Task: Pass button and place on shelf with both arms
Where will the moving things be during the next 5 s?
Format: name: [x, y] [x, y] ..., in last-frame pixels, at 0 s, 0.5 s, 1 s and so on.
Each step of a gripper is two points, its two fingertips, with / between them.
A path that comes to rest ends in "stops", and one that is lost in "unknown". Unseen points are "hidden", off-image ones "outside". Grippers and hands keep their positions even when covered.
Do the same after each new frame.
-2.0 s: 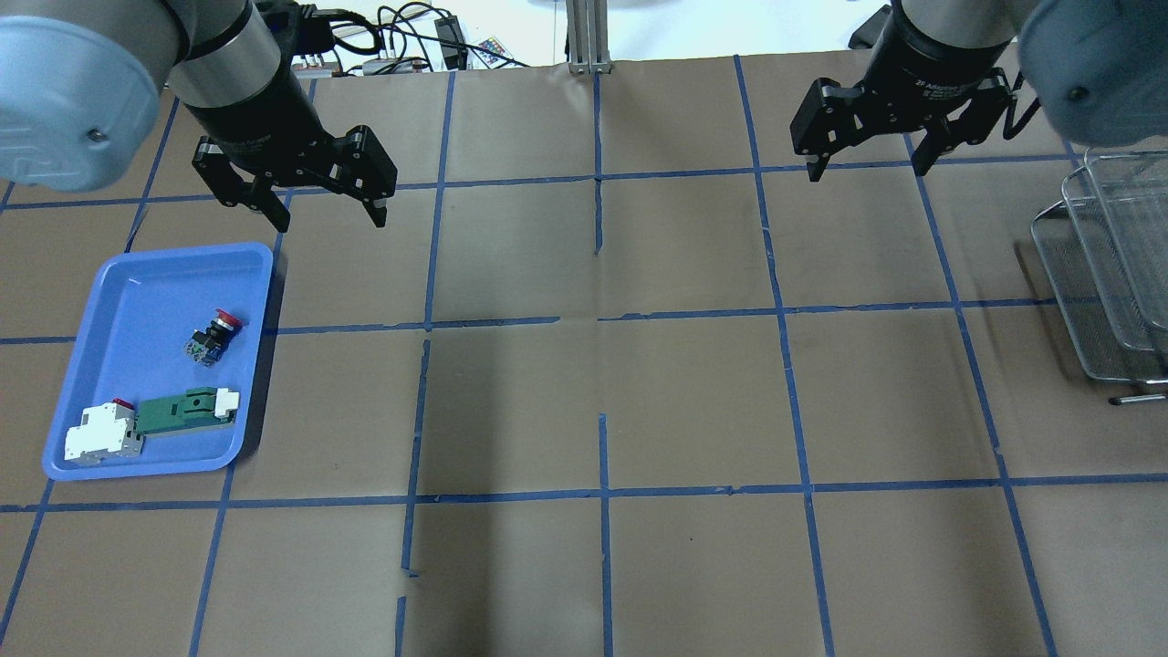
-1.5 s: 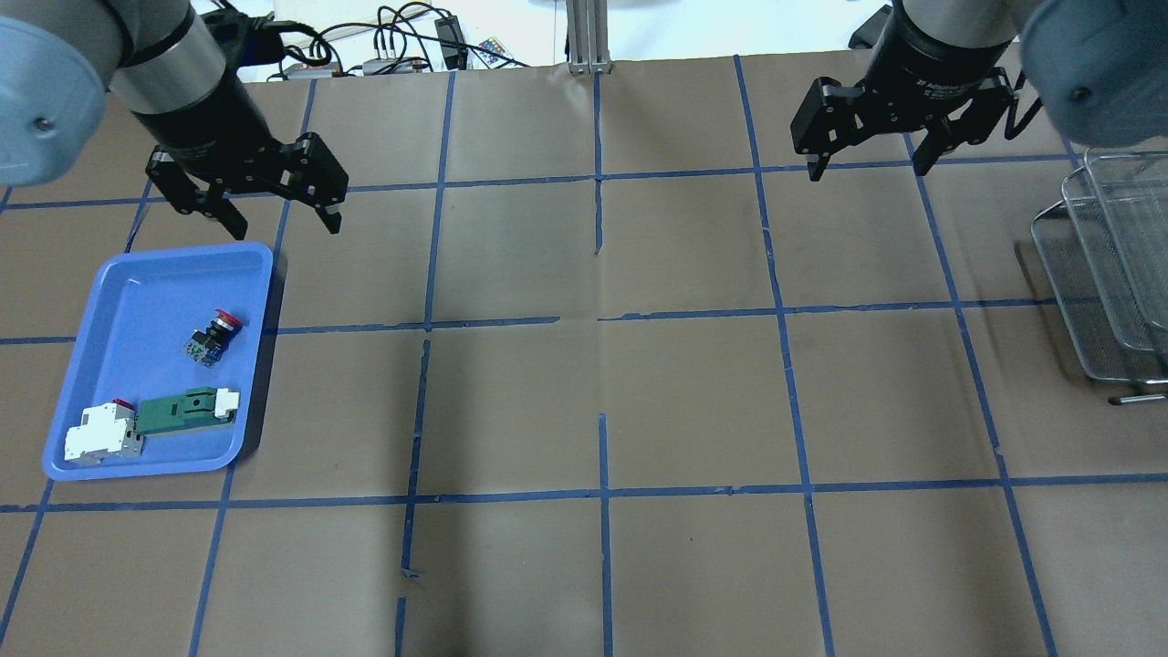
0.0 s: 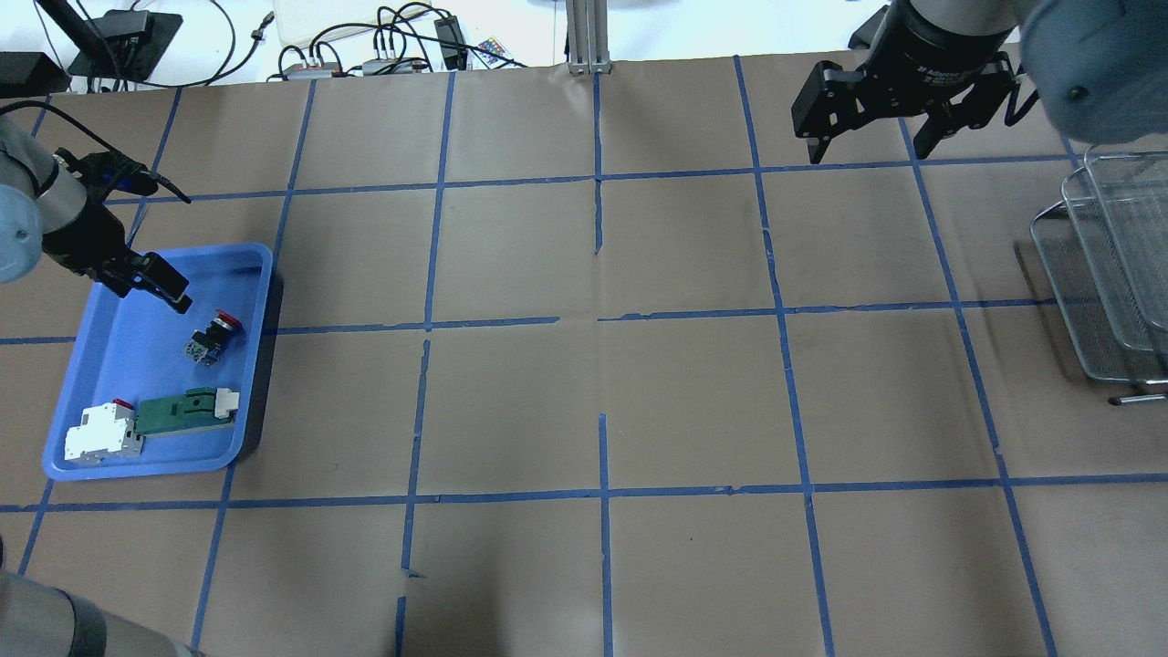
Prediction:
red-capped push button: [214, 338] [214, 338] [214, 338] [215, 338] [216, 338] [215, 334] [199, 300] [238, 249] [338, 211] [467, 173] [619, 154]
robot's left gripper: [133, 288]/[186, 305] [170, 306]/[207, 336] [180, 323]/[216, 353] [175, 345]/[209, 370] [186, 344]/[218, 367] [195, 348]/[215, 363] [183, 317]/[200, 331] [218, 262]/[229, 280] [335, 221]/[343, 242] [482, 181]/[489, 206] [618, 165]/[623, 196]
robot's right gripper: [817, 154]/[914, 150] [810, 166]/[900, 162] [811, 184]/[900, 181] [821, 198]/[915, 193] [814, 185]/[909, 179] [783, 190]/[868, 174] [744, 194]/[814, 165] [703, 190]/[743, 134] [688, 186]/[694, 106] [695, 201]/[686, 117] [708, 218]/[701, 136]

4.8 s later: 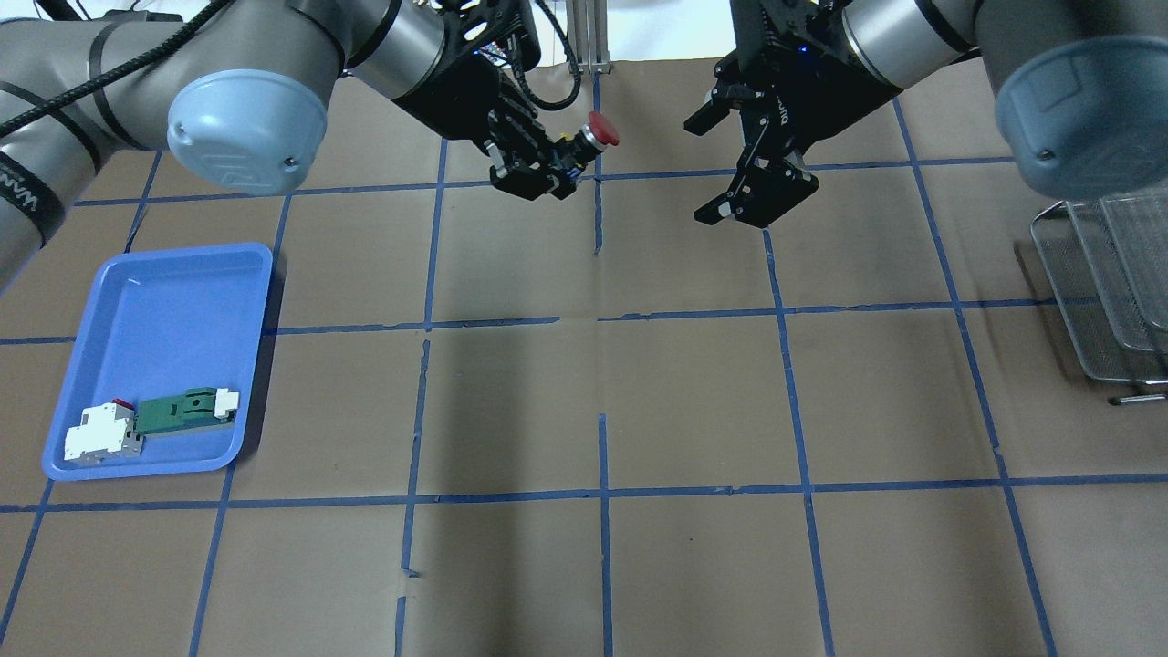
red-capped push button: [579, 150] [662, 160] [676, 158] [683, 156] [684, 158] [683, 165] [681, 167] [679, 163] [680, 159] [704, 158] [803, 156]
robot's left gripper: [561, 166]/[567, 193] [647, 173]/[649, 206] [661, 174]/[661, 208] [663, 170]/[663, 205] [665, 171]/[665, 207] [663, 179]/[664, 215] [662, 182]/[663, 219] [661, 183]/[662, 221] [646, 154]/[650, 230] [573, 154]/[591, 229] [416, 174]/[454, 230]
robot's right gripper: [700, 216]/[691, 134] [733, 213]/[730, 131] [741, 198]/[743, 116] [706, 207]/[709, 124] [690, 215]/[692, 131] [685, 211]/[687, 133] [681, 203]/[682, 143] [678, 188]/[679, 152] [678, 184]/[679, 150] [685, 187]/[686, 154] [802, 172]/[804, 143]

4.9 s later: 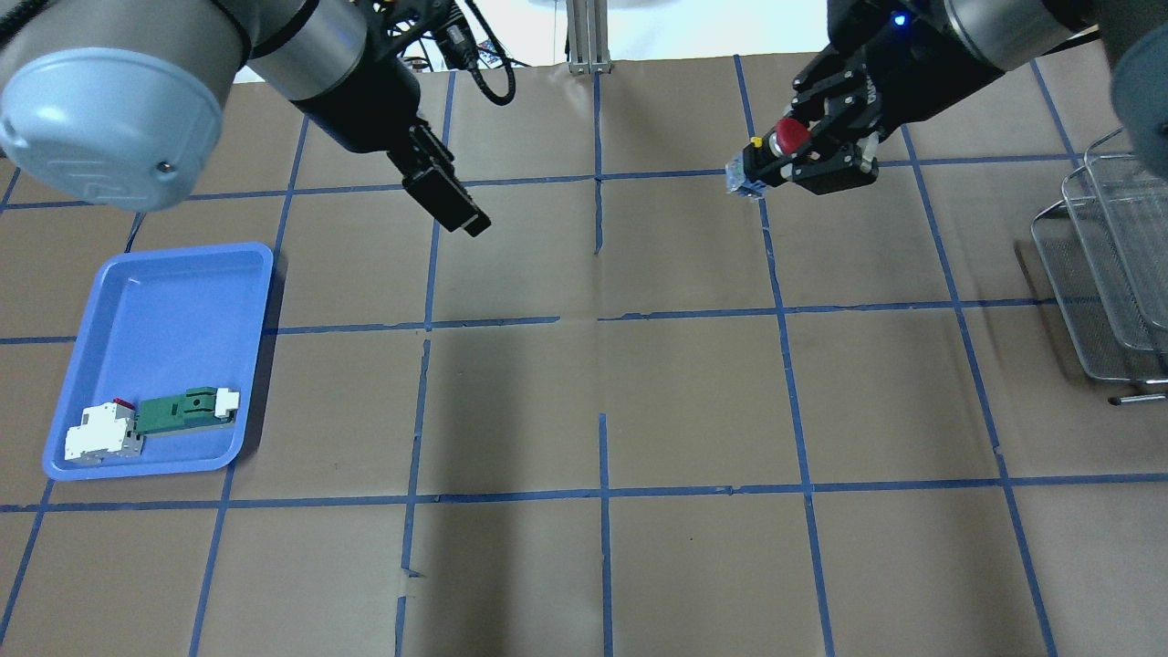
red-capped push button: [766, 157] [942, 150] hidden hidden hidden hidden hidden hidden hidden hidden hidden
robot's left gripper: [451, 168]/[485, 227] [324, 203]/[369, 259] [265, 207]/[315, 263] [249, 214]/[323, 250] [269, 224]/[353, 239] [276, 230]/[364, 230] [285, 221]/[373, 212] [278, 214]/[367, 205] stops
robot's right gripper: [765, 180]/[767, 150] [979, 164]/[983, 136] outside outside outside outside [1148, 210]/outside [916, 218]/[970, 170] [790, 229]/[871, 196] [794, 195]/[889, 186] [795, 197]/[890, 190]

